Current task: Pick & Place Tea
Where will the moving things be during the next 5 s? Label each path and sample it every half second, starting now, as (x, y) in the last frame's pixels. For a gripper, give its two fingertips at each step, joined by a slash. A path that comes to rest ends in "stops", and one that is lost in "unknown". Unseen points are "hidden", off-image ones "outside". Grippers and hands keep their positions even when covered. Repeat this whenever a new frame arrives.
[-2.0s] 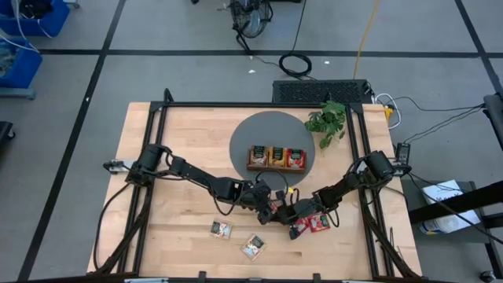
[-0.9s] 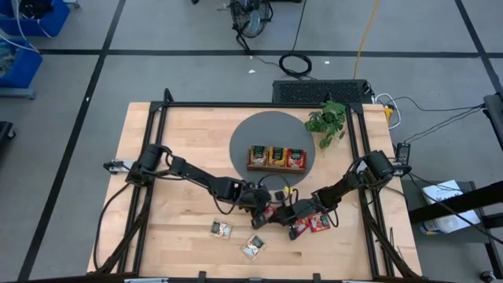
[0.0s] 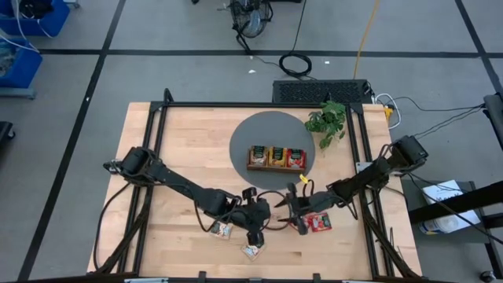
red tea bag: (270, 215) (272, 214) (278, 212) (278, 210) (284, 208) (283, 207) (280, 208) (279, 207) (279, 207) stops
robot's left gripper: (268, 216)/(268, 216) (268, 213)/(268, 213) (270, 213)/(271, 213) (269, 207)/(270, 216) (276, 206)/(278, 216) (275, 208)/(275, 208) (270, 209)/(270, 209) (269, 208)/(269, 208) (270, 207)/(270, 207) (270, 207)/(270, 207) (266, 210)/(267, 213)
robot's right gripper: (276, 220)/(273, 208) (274, 219)/(271, 206) (273, 213)/(273, 213) (280, 208)/(280, 208) (283, 207)/(283, 207) (284, 207)/(284, 207) (286, 209)/(284, 201) (275, 215)/(272, 205) (273, 215)/(270, 207) (271, 212)/(271, 211) (271, 208)/(271, 208)

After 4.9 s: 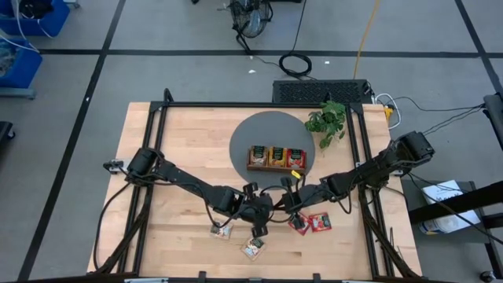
red tea bag: (277, 207) (278, 190) (290, 172) (297, 161) stops
robot's left gripper: (268, 208)/(269, 210) (257, 216)/(258, 221) (258, 231)/(258, 232) (261, 228)/(261, 229) (261, 228)/(261, 230) (260, 227)/(260, 229) (258, 233)/(259, 236) (257, 249)/(257, 249) (256, 251)/(256, 252) (267, 233)/(267, 234) (268, 235)/(268, 238)
robot's right gripper: (271, 208)/(271, 208) (280, 191)/(280, 191) (301, 161)/(301, 161) (299, 157)/(299, 157) (298, 153)/(298, 153) (296, 158)/(296, 158) (293, 160)/(294, 154) (296, 191)/(294, 184) (301, 225)/(301, 225) (289, 237)/(289, 237) (285, 229)/(285, 228)

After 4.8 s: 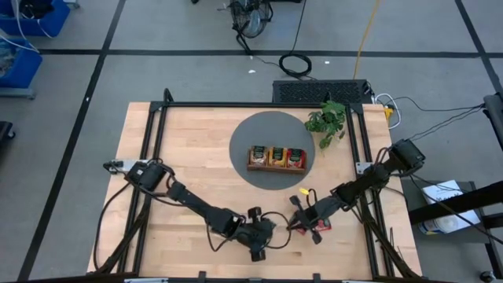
robot's left gripper: (272, 235)/(272, 236) (261, 236)/(262, 238) (261, 232)/(261, 235) (267, 226)/(267, 228) (272, 236)/(273, 239) (274, 247)/(274, 250) (278, 234)/(279, 236) (279, 231)/(279, 233) (280, 230)/(280, 232) (279, 244)/(279, 246) (277, 225)/(278, 228)
robot's right gripper: (285, 230)/(285, 230) (286, 229)/(285, 227) (286, 226)/(285, 221) (288, 226)/(287, 220) (289, 226)/(288, 220) (290, 227)/(288, 222) (292, 227)/(291, 222) (292, 226)/(291, 220) (290, 219)/(290, 218) (287, 217)/(287, 217) (282, 219)/(282, 219)

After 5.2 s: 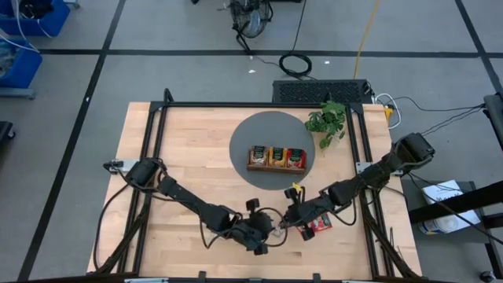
white tea bag: (277, 230) (277, 226) (277, 225) (276, 221) (275, 218) (275, 218) (277, 219) (280, 220) stops
robot's left gripper: (274, 220)/(275, 227) (275, 208)/(280, 224) (277, 216)/(278, 221) (275, 221)/(275, 221) (273, 217)/(273, 217) (278, 221)/(278, 221) (279, 221)/(279, 221) (280, 220)/(281, 227) (281, 209)/(283, 220) (280, 215)/(280, 215) (274, 216)/(274, 216)

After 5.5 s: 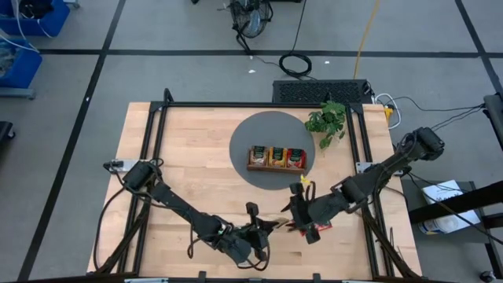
white tea bag: (280, 222) (278, 223) (275, 224) (270, 206) (263, 177) (258, 158) (257, 159) (258, 158) stops
robot's left gripper: (280, 222)/(280, 223) (281, 220)/(281, 221) (280, 221)/(280, 222) (253, 232)/(254, 239) (246, 250)/(246, 254) (241, 246)/(241, 248) (240, 246)/(240, 247) (241, 247)/(241, 248) (241, 248)/(241, 250) (252, 251)/(252, 251) (281, 233)/(281, 233)
robot's right gripper: (285, 225)/(282, 212) (279, 222)/(277, 215) (280, 222)/(280, 222) (278, 209)/(278, 209) (267, 171)/(267, 171) (260, 151)/(260, 151) (261, 155)/(261, 155) (261, 157)/(261, 152) (263, 151)/(263, 145) (297, 208)/(297, 208) (304, 237)/(304, 237)

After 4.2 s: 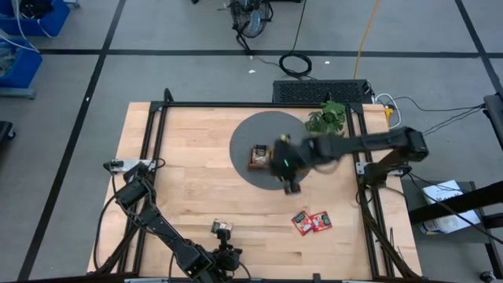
red tea bag: (303, 223) (303, 223) (303, 223) (298, 223) (292, 224) (293, 223) (291, 223) (280, 229) (278, 230) (280, 227) (281, 225)
robot's left gripper: (242, 250)/(243, 251) (266, 243)/(266, 244) (284, 225)/(284, 227) (285, 218)/(287, 226) (284, 212)/(289, 224) (287, 218)/(289, 227) (287, 224)/(287, 224) (271, 230)/(271, 230) (272, 231)/(272, 231) (274, 227)/(274, 227) (275, 226)/(275, 227)
robot's right gripper: (273, 173)/(272, 167) (300, 226)/(300, 225) (304, 236)/(304, 236) (301, 231)/(301, 231) (300, 230)/(300, 230) (301, 228)/(301, 228) (299, 227)/(299, 227) (295, 236)/(293, 230) (284, 233)/(280, 221) (282, 229)/(281, 223) (280, 222)/(280, 222)

